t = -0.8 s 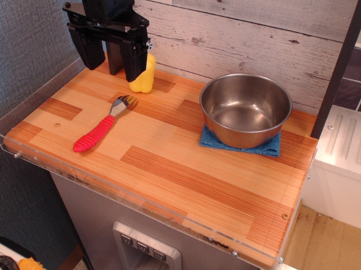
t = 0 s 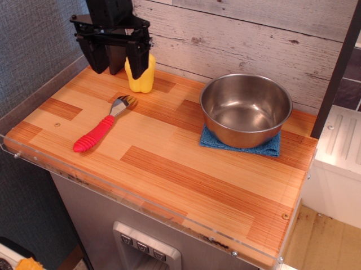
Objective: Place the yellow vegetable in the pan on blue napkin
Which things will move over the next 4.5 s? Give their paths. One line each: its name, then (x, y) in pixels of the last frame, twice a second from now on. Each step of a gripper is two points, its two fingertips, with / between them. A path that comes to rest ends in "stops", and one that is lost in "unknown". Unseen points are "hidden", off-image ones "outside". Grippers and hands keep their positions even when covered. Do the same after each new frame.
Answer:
yellow bell pepper: (140, 71) (140, 71) (140, 71) (142, 67) (151, 48) (208, 51) (236, 61) (236, 78) (243, 96) (247, 109)
black robot gripper: (100, 72)/(137, 78) (109, 62)/(144, 70) (117, 66)/(151, 73) (125, 69)/(159, 73) (133, 51)/(168, 55) (188, 54)/(224, 59) (216, 62)/(253, 70) (212, 58)/(250, 66) (199, 48)/(237, 56) (141, 20)/(179, 26)

